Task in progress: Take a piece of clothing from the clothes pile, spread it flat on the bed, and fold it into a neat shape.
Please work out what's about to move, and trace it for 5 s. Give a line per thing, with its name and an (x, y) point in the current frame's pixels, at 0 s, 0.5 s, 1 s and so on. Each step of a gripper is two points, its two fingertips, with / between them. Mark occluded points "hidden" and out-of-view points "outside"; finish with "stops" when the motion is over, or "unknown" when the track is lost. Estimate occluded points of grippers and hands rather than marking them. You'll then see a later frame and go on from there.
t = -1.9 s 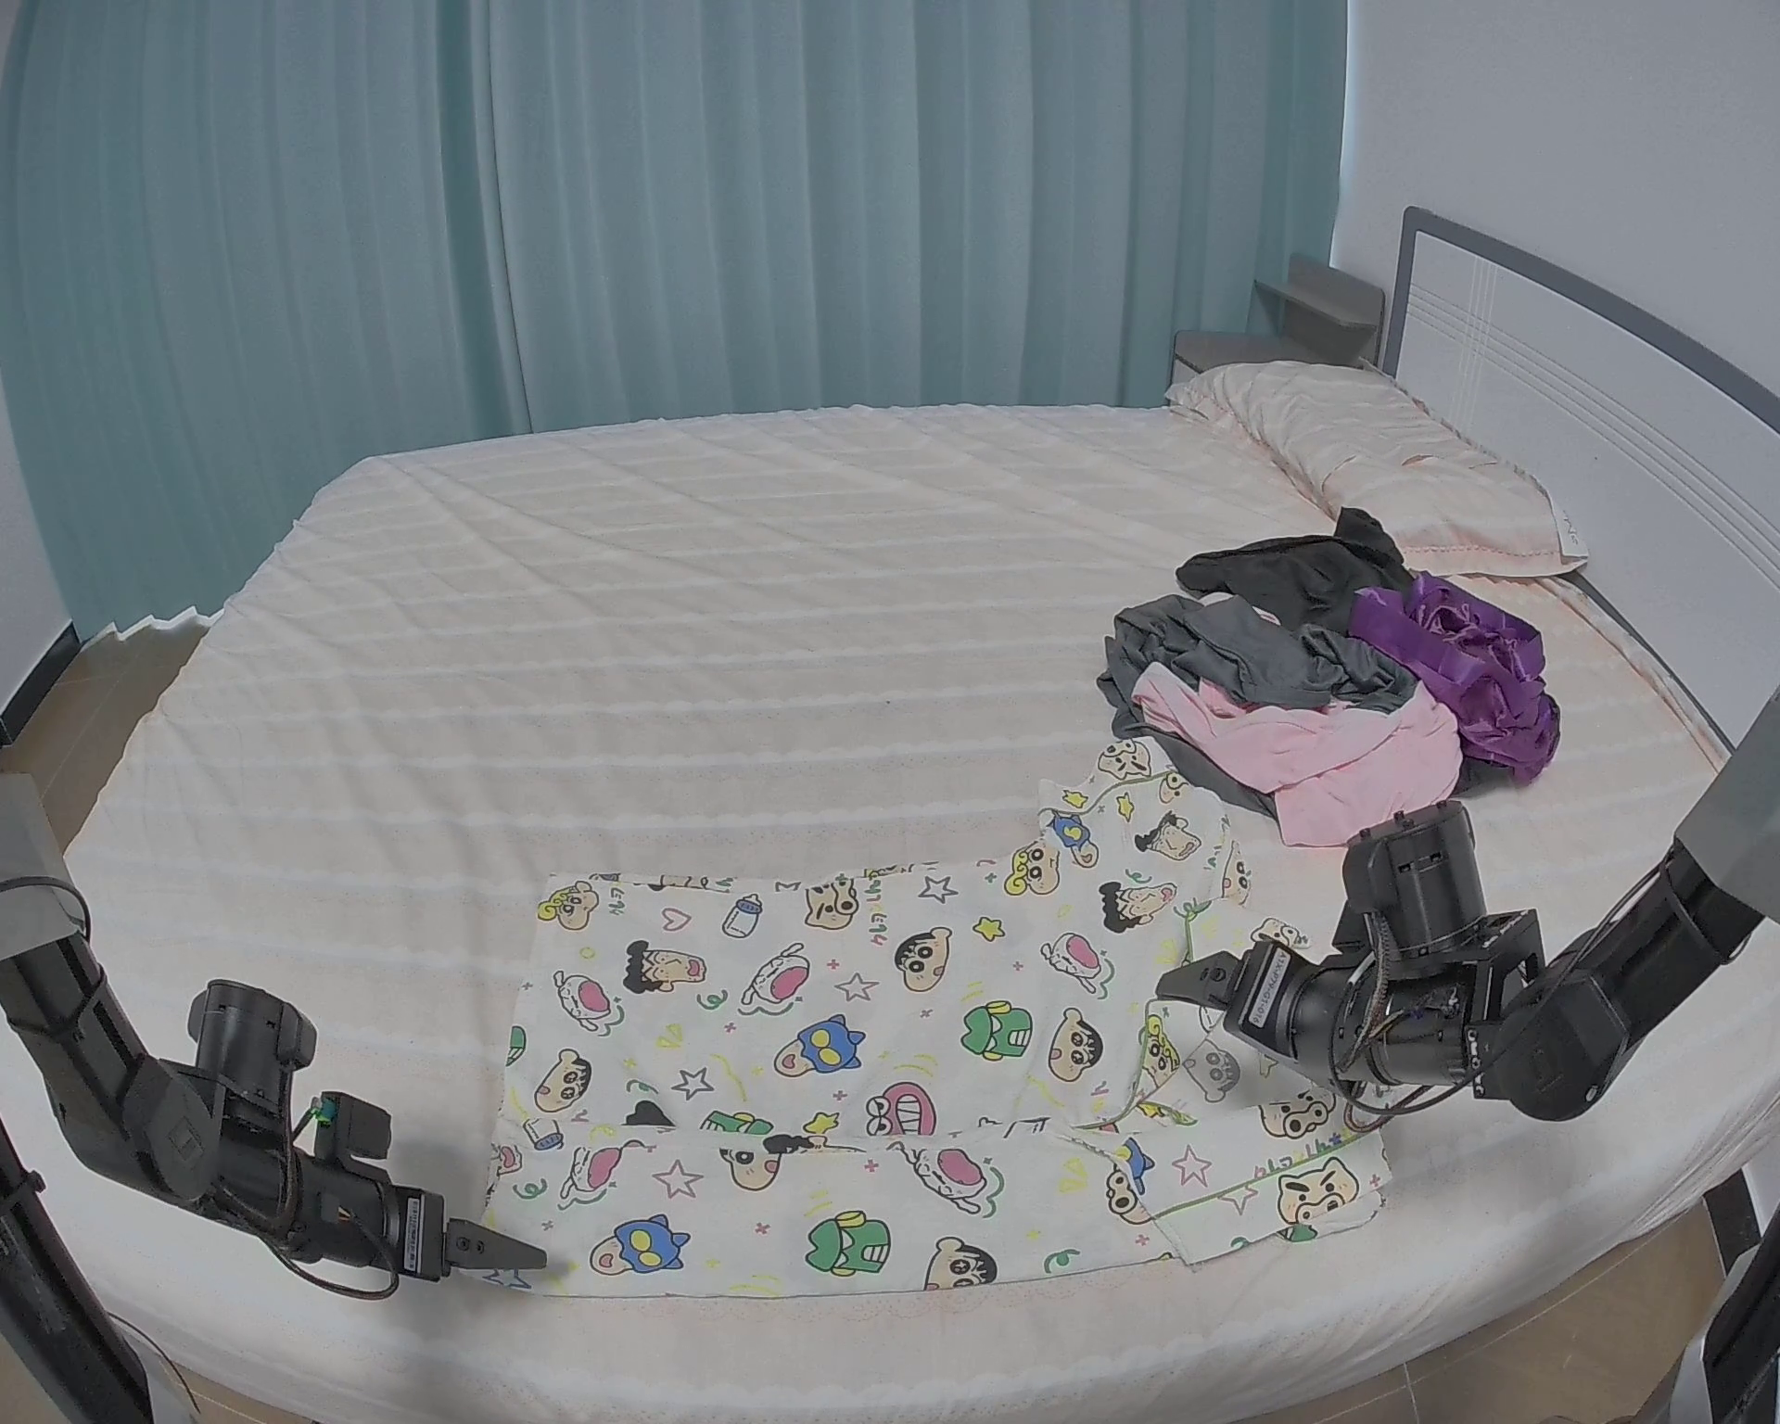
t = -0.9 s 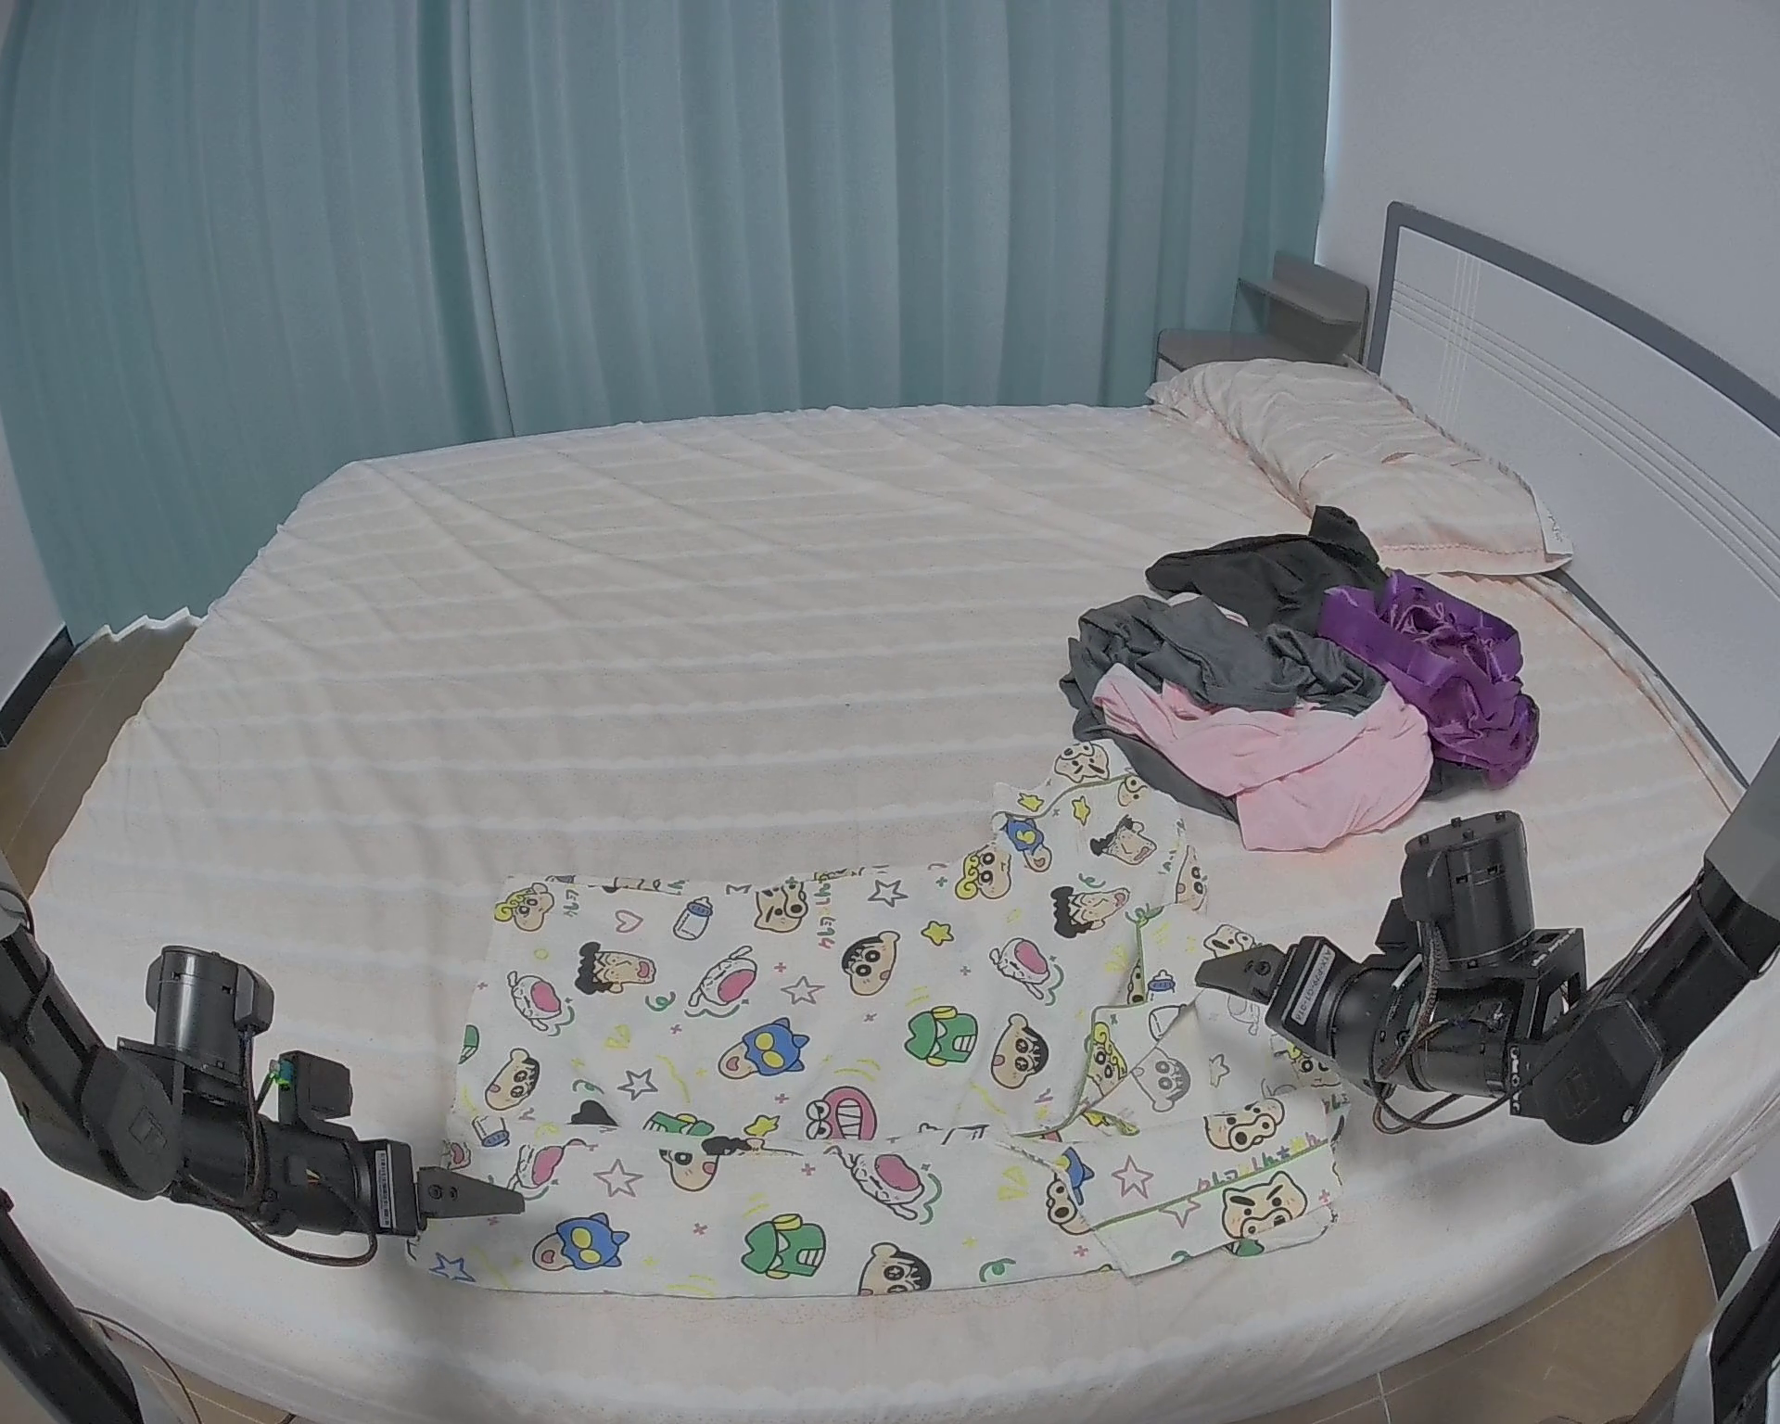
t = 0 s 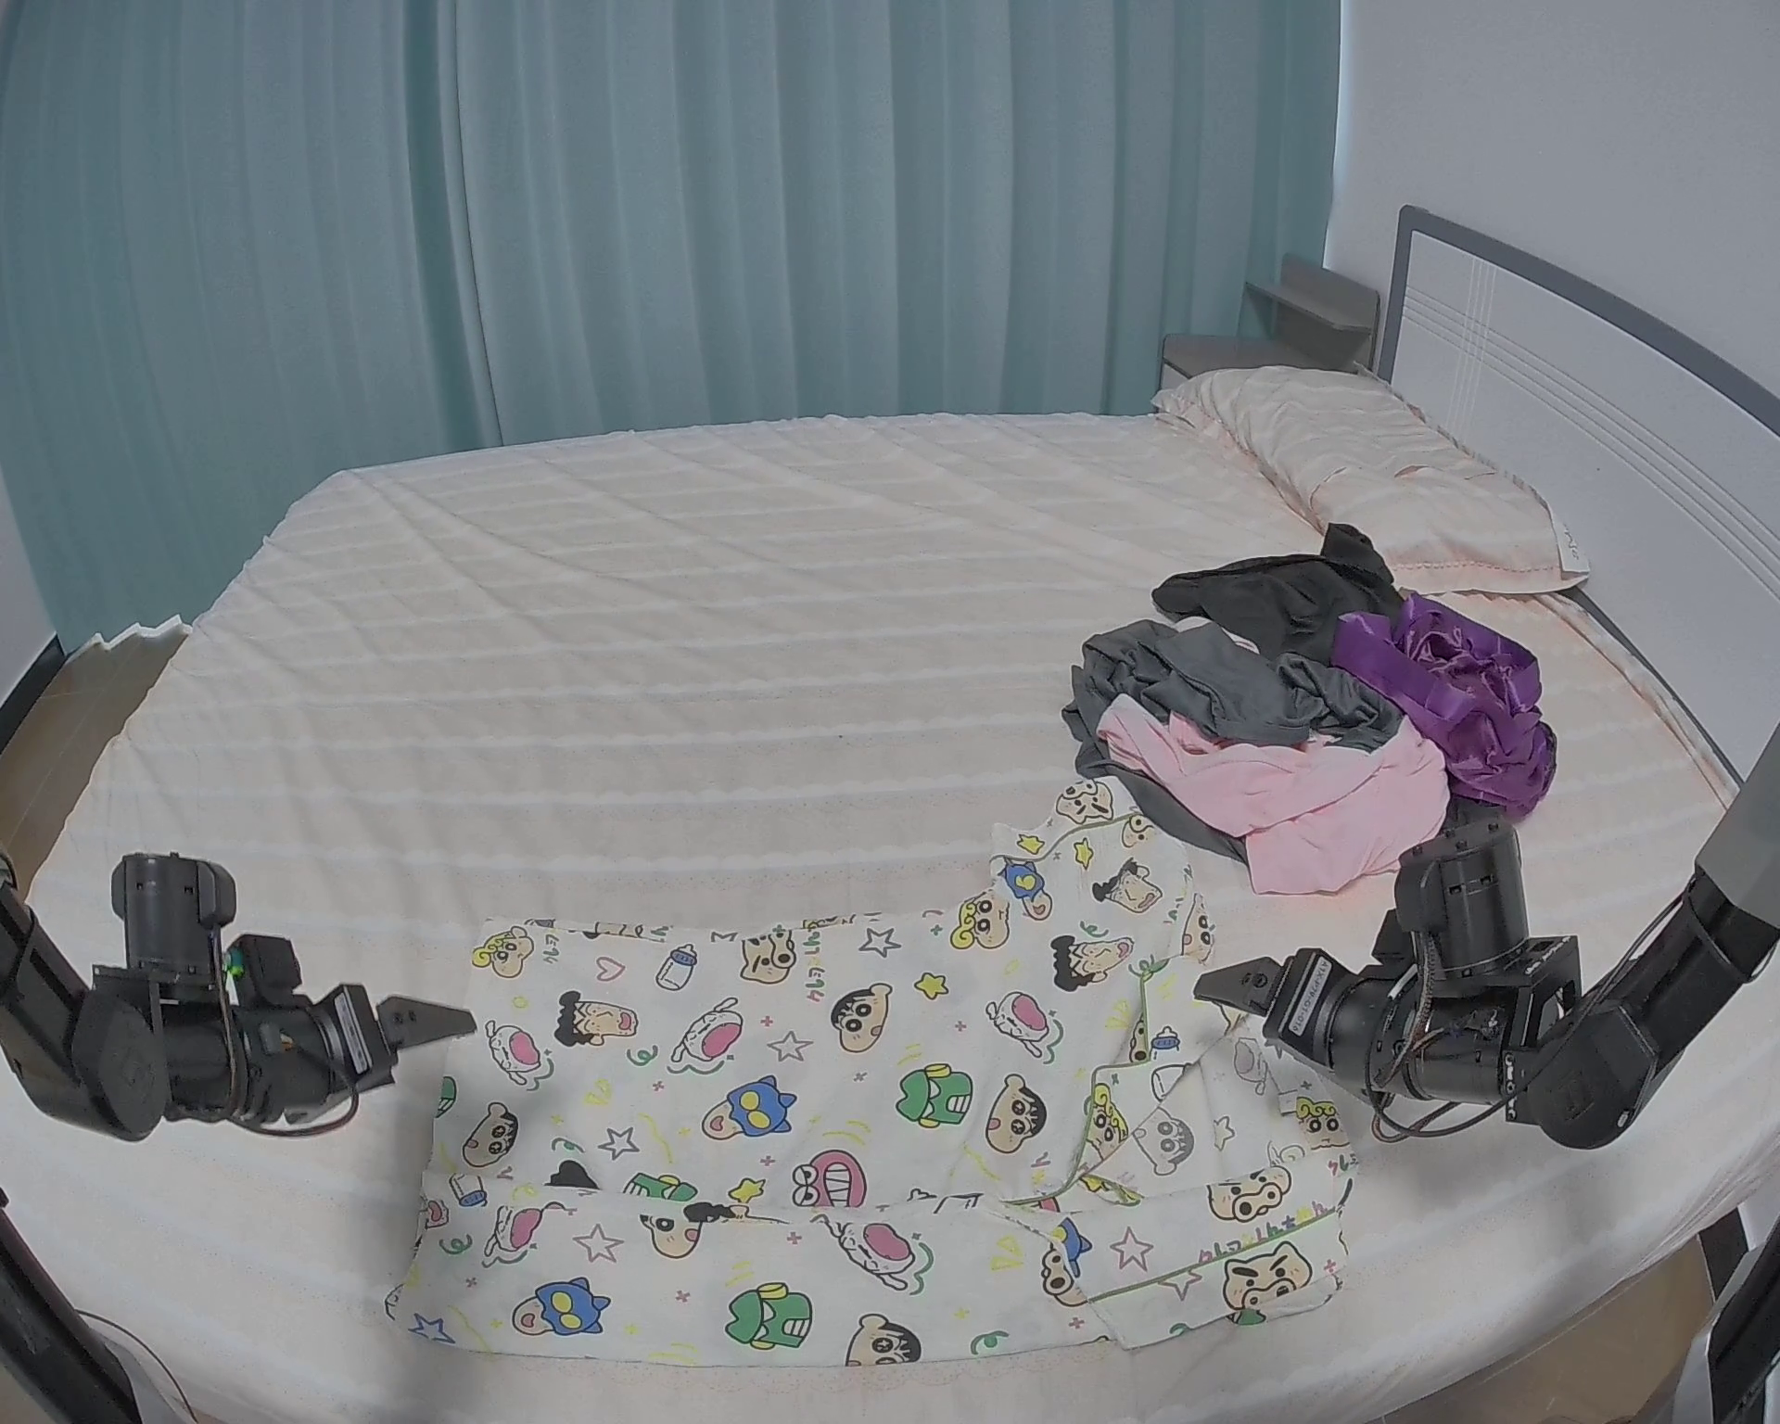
white cartoon-print pajama shirt: (884, 1132) (884, 1132) (884, 1132) (884, 1132) (884, 1129) (882, 1123) (879, 1118) (879, 1117) (877, 1113) (861, 1088) (859, 1102)
robot's left gripper: (388, 1074)/(470, 1023) (427, 946)/(505, 888) (475, 938)/(554, 889) (501, 932)/(546, 905) (511, 907)/(515, 905) (485, 876)/(489, 873) (465, 867)/(470, 864) (466, 871)/(471, 868) (463, 864)/(468, 861) (434, 833)/(439, 829) (419, 822)/(423, 818)
robot's right gripper: (1203, 986)/(1299, 1049) (1202, 988)/(1298, 1051) (1199, 997)/(1295, 1058) (1198, 995)/(1295, 1056) (1201, 911)/(1295, 971) (1155, 833)/(1251, 886) (1119, 808)/(1213, 852) (1108, 831)/(1160, 855) (1159, 832)/(1164, 834) (1178, 803)/(1183, 805) (1154, 810)/(1230, 841)

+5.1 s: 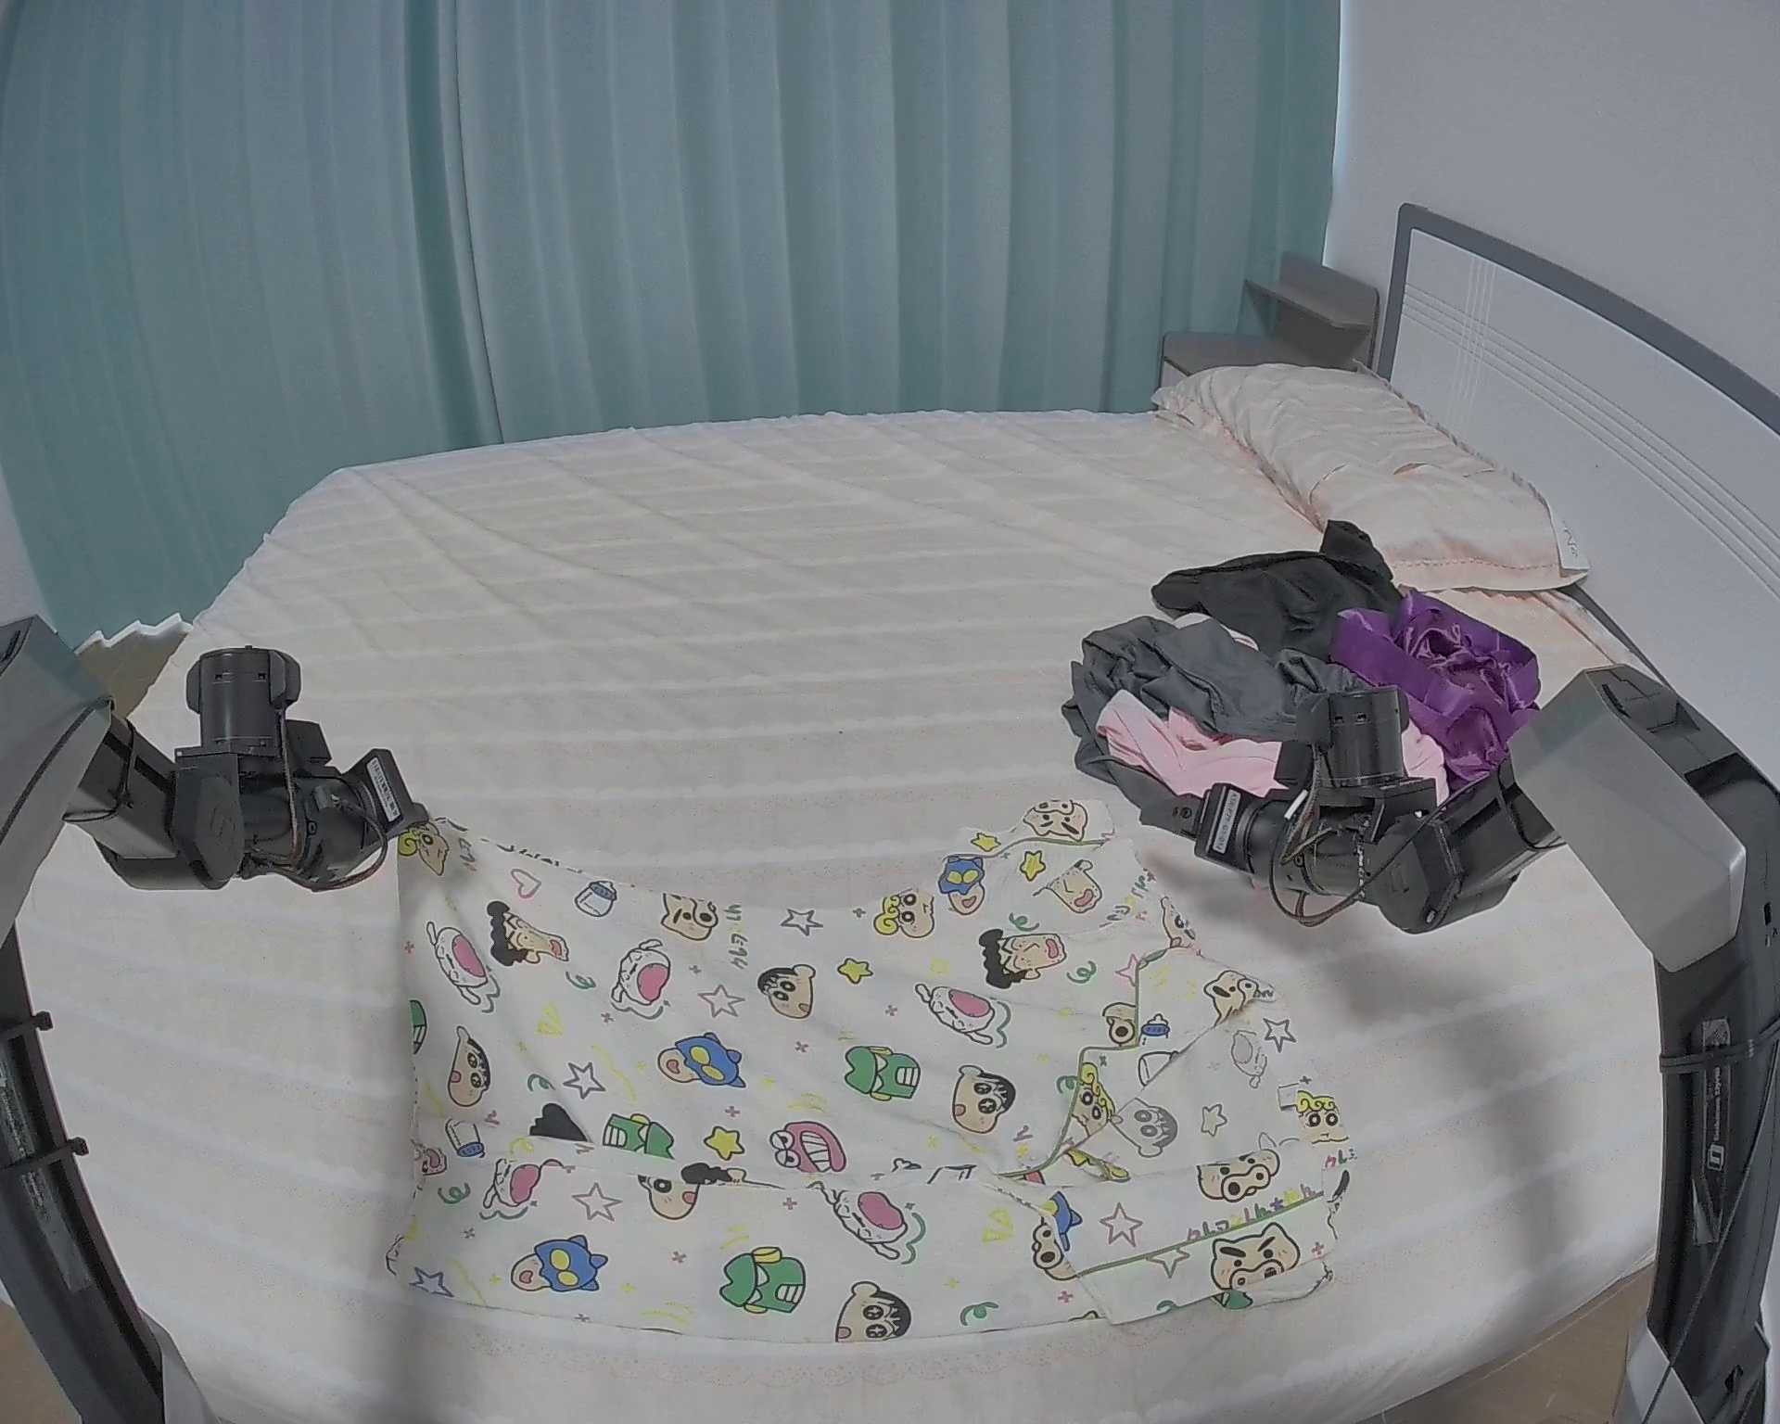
robot's left gripper: (418, 821)/(423, 818) (415, 825)/(420, 821) (418, 828)/(422, 824) (419, 823)/(423, 820) (426, 822)/(430, 819) (436, 834)/(440, 831) (437, 834)/(442, 831) (434, 820)/(438, 816) (451, 803)/(455, 800) (457, 849)/(462, 847) (451, 870)/(456, 868)
robot's right gripper: (1152, 816)/(1240, 852) (1153, 904)/(1239, 912) (1137, 913)/(1184, 914) (1195, 900)/(1199, 900) (1154, 887)/(1238, 899) (1100, 892)/(1189, 886) (1136, 892)/(1142, 891) (1183, 868)/(1188, 868) (1197, 841)/(1202, 842) (1203, 848)/(1209, 849) (1219, 869)/(1224, 870)

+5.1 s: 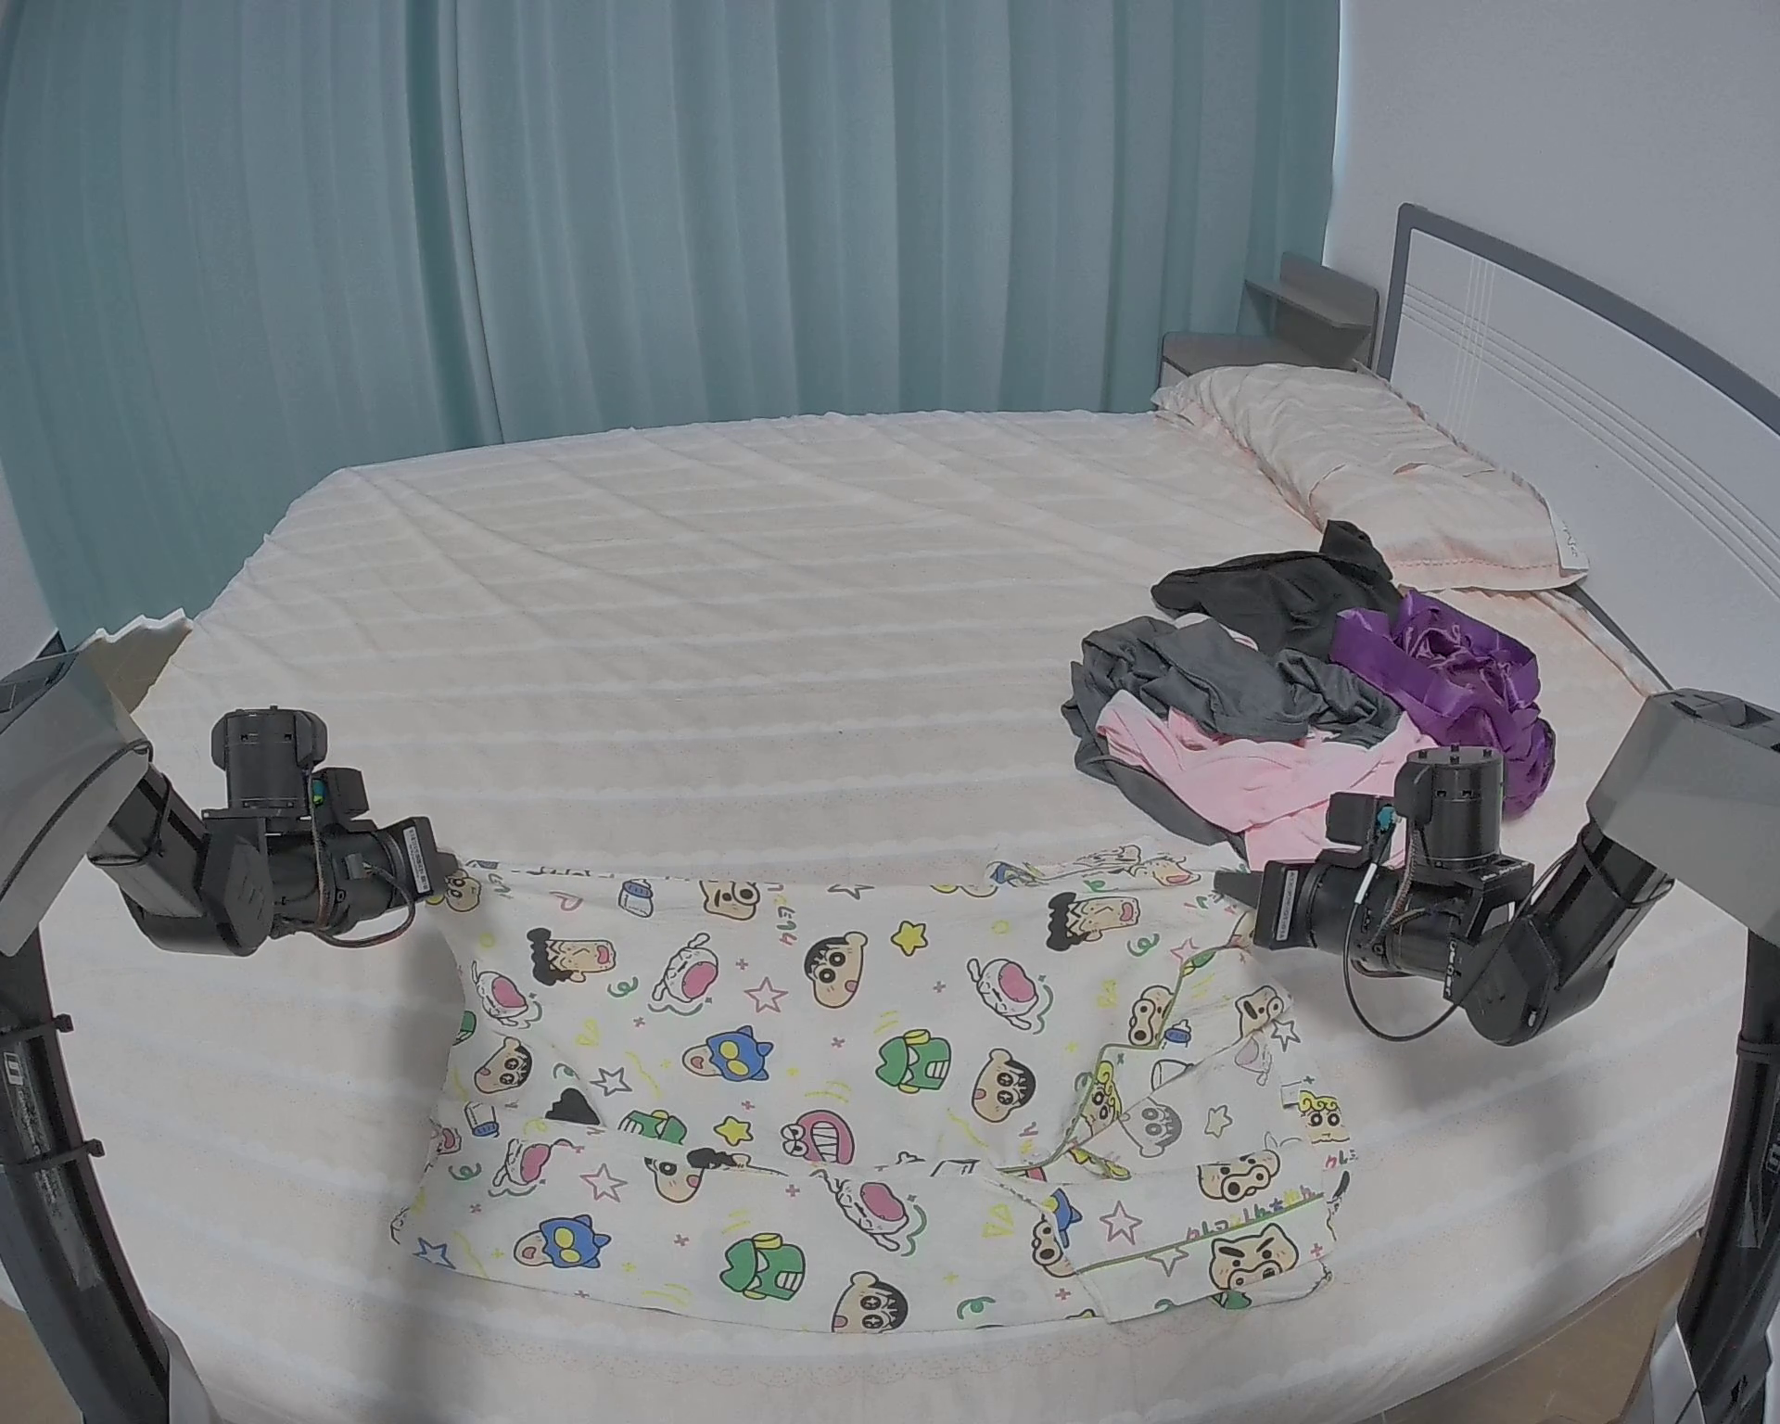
white cartoon-print pajama shirt: (871, 1093) (871, 1110) (871, 1143) (871, 1154) (871, 1163) (871, 1165) (871, 1165) (871, 1165) (871, 1165) (871, 1165) (871, 1144)
robot's left gripper: (446, 868)/(451, 866) (430, 884)/(435, 882) (419, 959)/(425, 958) (421, 1007)/(426, 1007) (419, 1059)/(424, 1059) (371, 1072)/(463, 1074) (337, 1081)/(410, 1031) (367, 1050)/(418, 954) (378, 1060)/(430, 964) (406, 1076)/(464, 985) (416, 1086)/(476, 995)
robot's right gripper: (1222, 879)/(1228, 879) (1244, 915)/(1249, 914) (1244, 1008)/(1250, 1006) (1256, 1073)/(1261, 1071) (1264, 1137)/(1270, 1134) (1232, 1166)/(1323, 1125) (1253, 1082)/(1339, 1075) (1092, 1055)/(1183, 1068) (1102, 1116)/(1195, 1131) (1146, 1059)/(1240, 1080) (1145, 1057)/(1240, 1078)

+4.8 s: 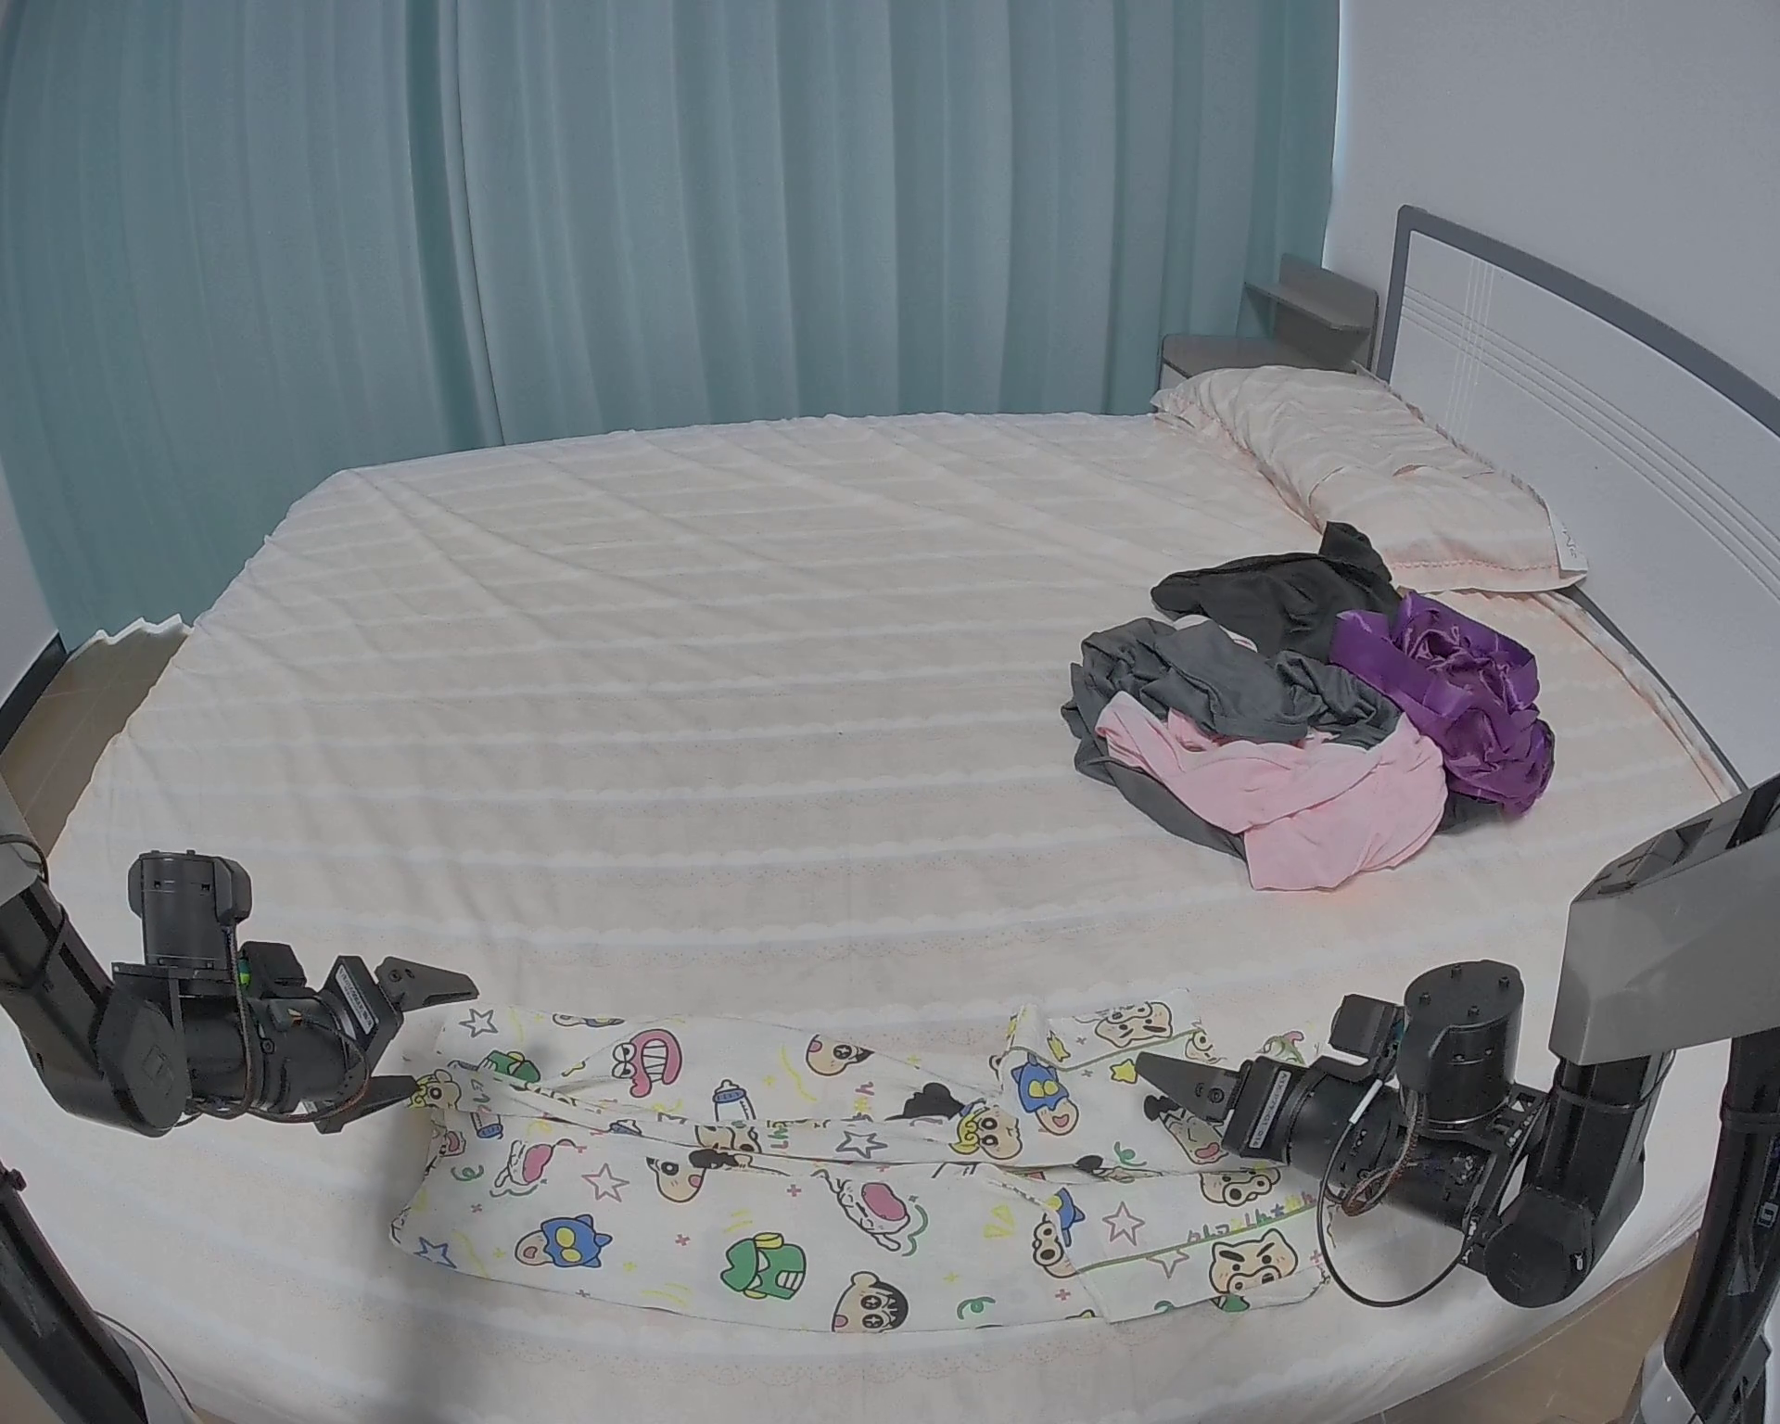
white cartoon-print pajama shirt: (871, 1165) (871, 1112) stops
robot's left gripper: (414, 1083)/(472, 991) (414, 1061)/(484, 966) (476, 1063)/(559, 965) (493, 1068)/(580, 976) (528, 1050)/(533, 1045) (531, 1002)/(537, 997) (541, 932)/(547, 928) (550, 868)/(556, 865) (507, 997)/(514, 996) (493, 1060)/(512, 1060) (423, 1042)/(540, 1028)
robot's right gripper: (1146, 1057)/(1240, 1078) (1144, 1057)/(1238, 1077) (1143, 1054)/(1238, 1075) (1142, 1055)/(1237, 1075) (1141, 1055)/(1237, 1075) (1132, 1040)/(1227, 1061) (1108, 1007)/(1200, 1038) (1096, 1025)/(1188, 1056) (1098, 1034)/(1191, 1064) stops

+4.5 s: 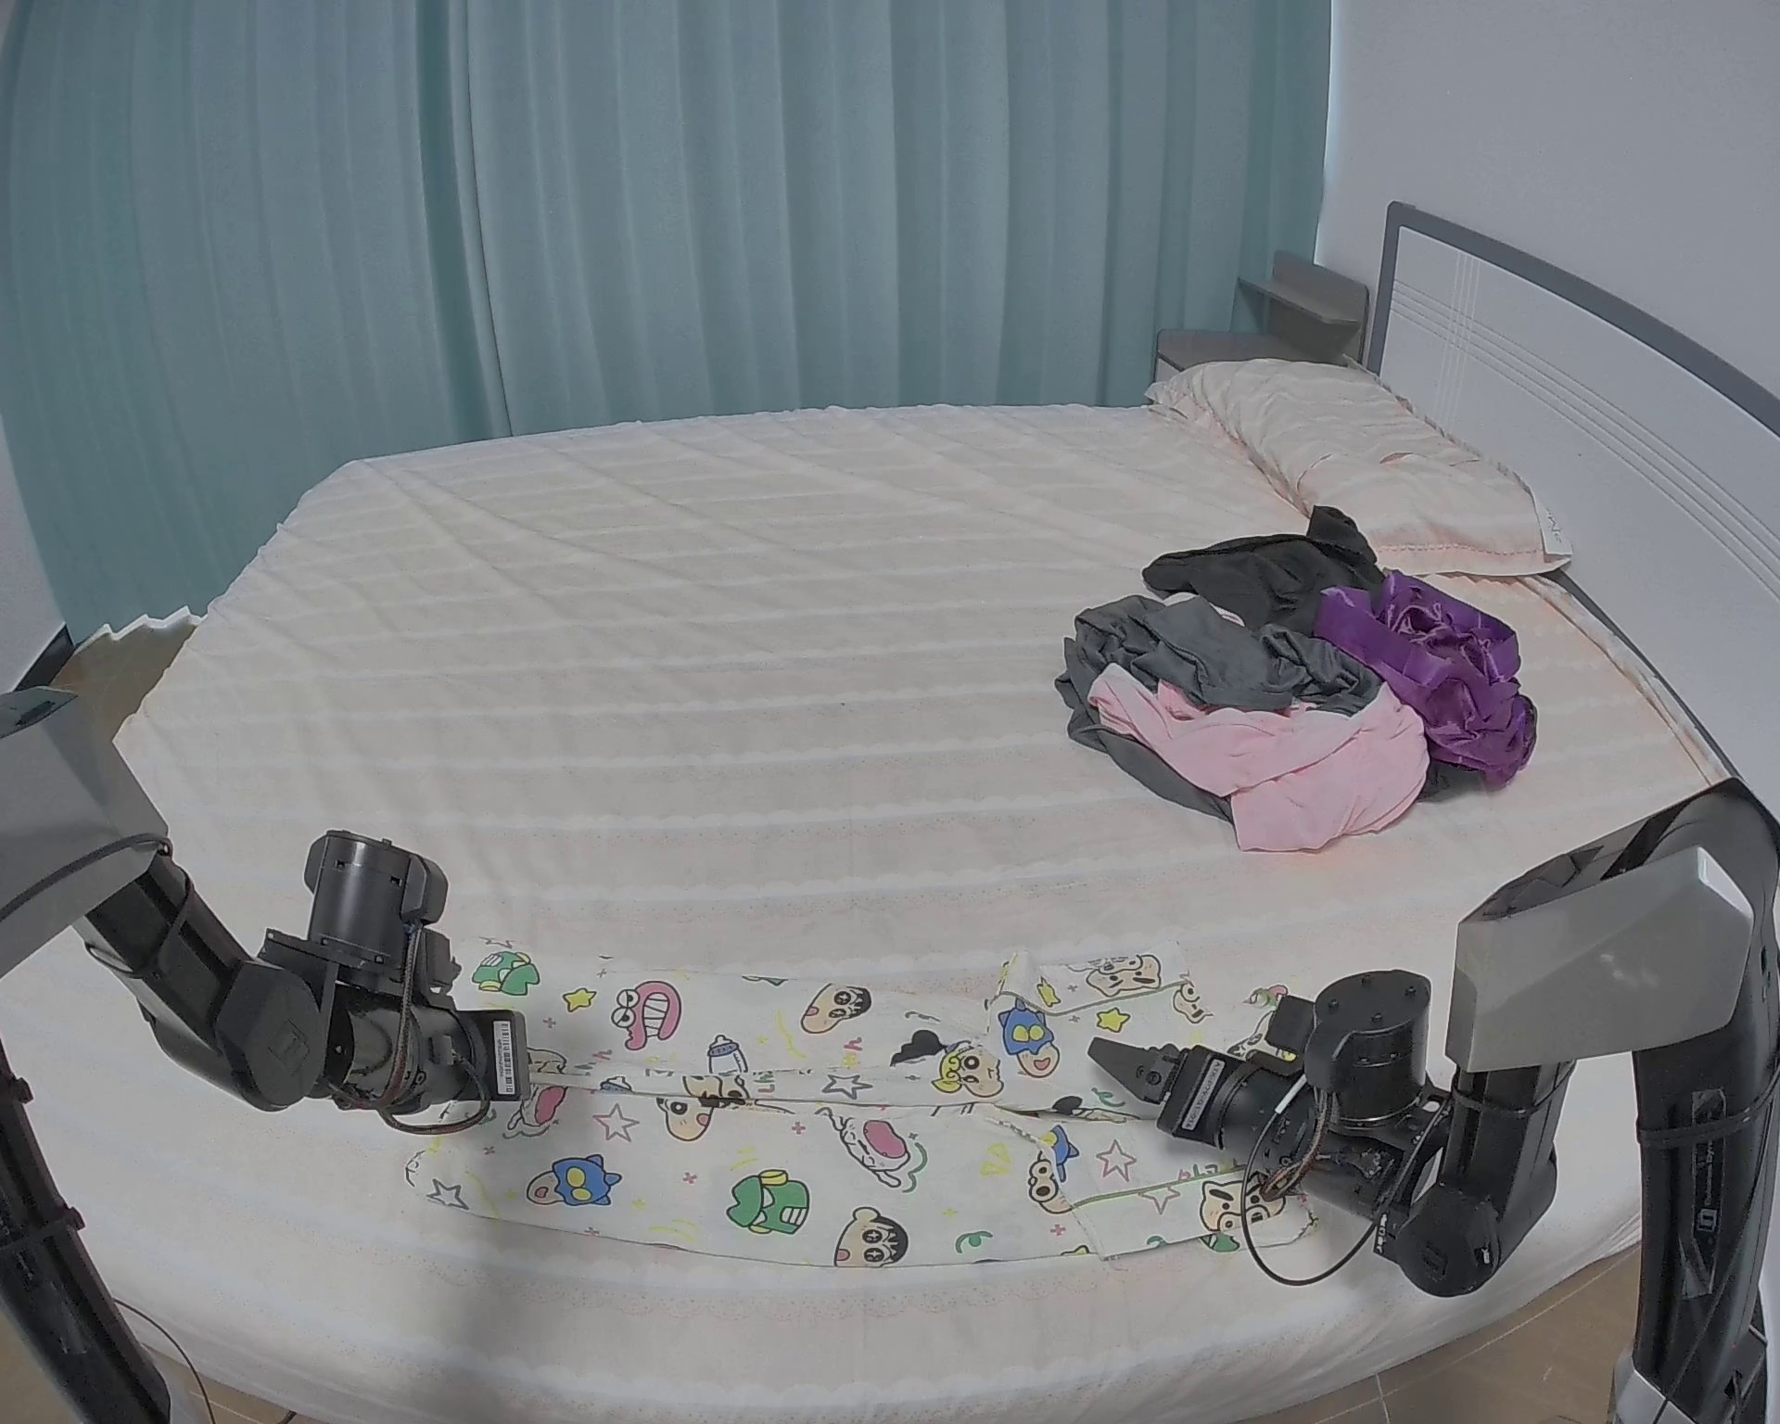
robot's left gripper: (493, 1060)/(512, 1060) (423, 1042)/(540, 1028) (412, 997)/(491, 944) (435, 1001)/(494, 948) (457, 971)/(460, 968) (460, 946)/(464, 944) (409, 980)/(489, 939) (407, 1023)/(477, 953) (417, 1040)/(485, 960) (425, 1052)/(493, 973) (427, 1060)/(495, 981)
robot's right gripper: (1100, 1043)/(1194, 1072) (1102, 1044)/(1195, 1074) (1102, 1049)/(1196, 1078) (1103, 1051)/(1197, 1080) (1103, 1050)/(1197, 1079) (1103, 1049)/(1197, 1079) (1129, 1015)/(1221, 1047) (1217, 995)/(1310, 1027) (1216, 928)/(1308, 963) (1167, 990)/(1262, 1021) (1177, 991)/(1272, 1023)

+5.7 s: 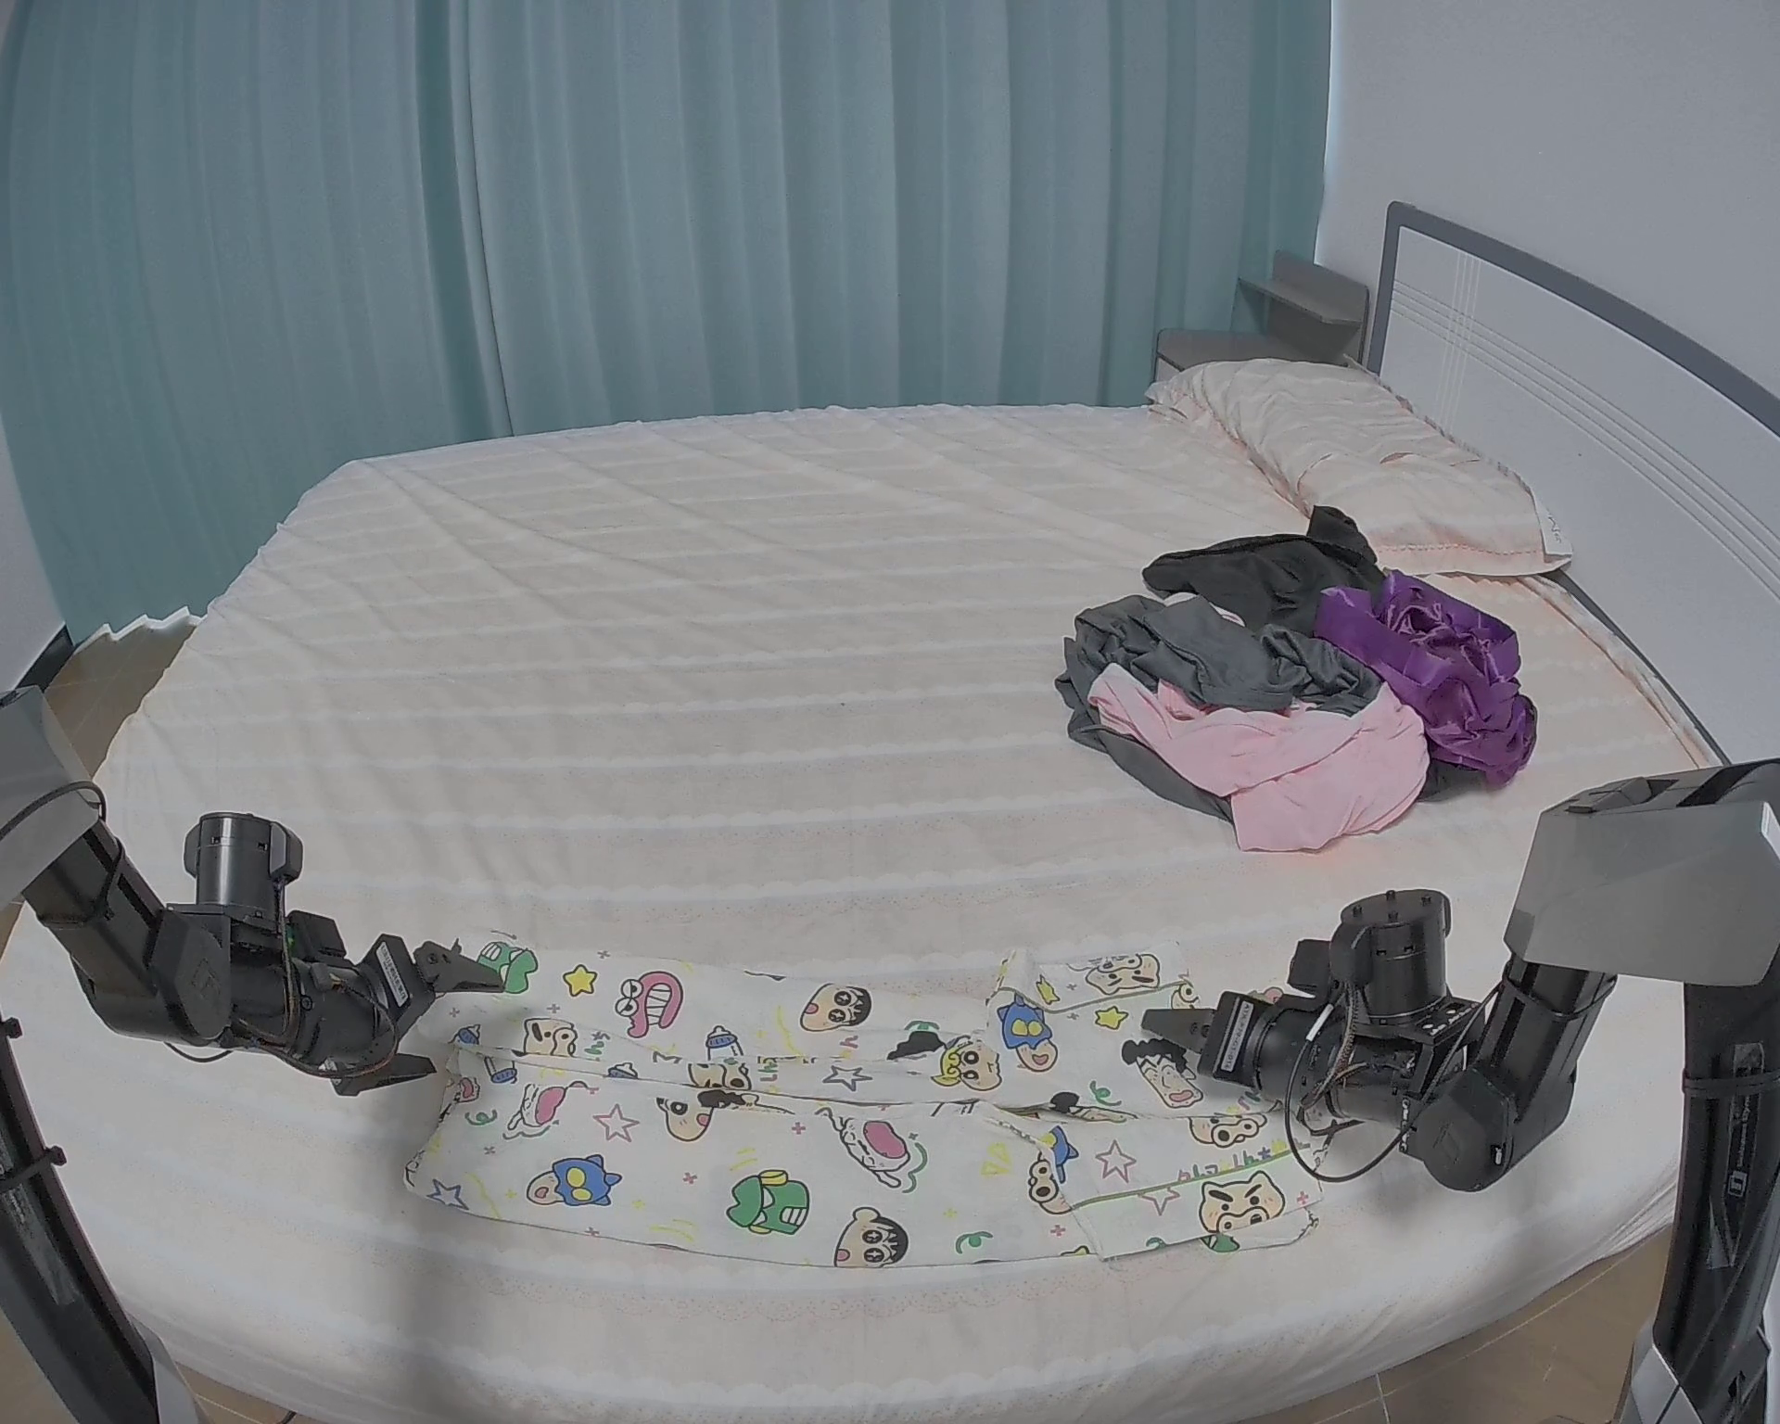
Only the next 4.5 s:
white cartoon-print pajama shirt: (865, 1101) (867, 1103) (869, 1106) (871, 1107) (871, 1107) (871, 1107) (871, 1107) (873, 1104) (921, 1104) (926, 1160)
robot's left gripper: (430, 1064)/(499, 985) (435, 1070)/(504, 991) (452, 1079)/(526, 1003) (465, 1030)/(531, 933) (581, 1001)/(662, 911) (590, 1047)/(682, 970) (542, 1045)/(641, 971) (512, 1042)/(597, 944) (500, 1045)/(578, 941) (535, 1055)/(615, 952)
robot's right gripper: (1152, 1016)/(1207, 1033) (1205, 1031)/(1210, 1032) (1228, 1047)/(1233, 1048) (1194, 1003)/(1283, 1034) (1100, 973)/(1194, 1010) (1071, 1056)/(1170, 1085) (1094, 1069)/(1193, 1098) (1153, 1011)/(1246, 1049) (1155, 1004)/(1248, 1044) (1165, 993)/(1256, 1035)

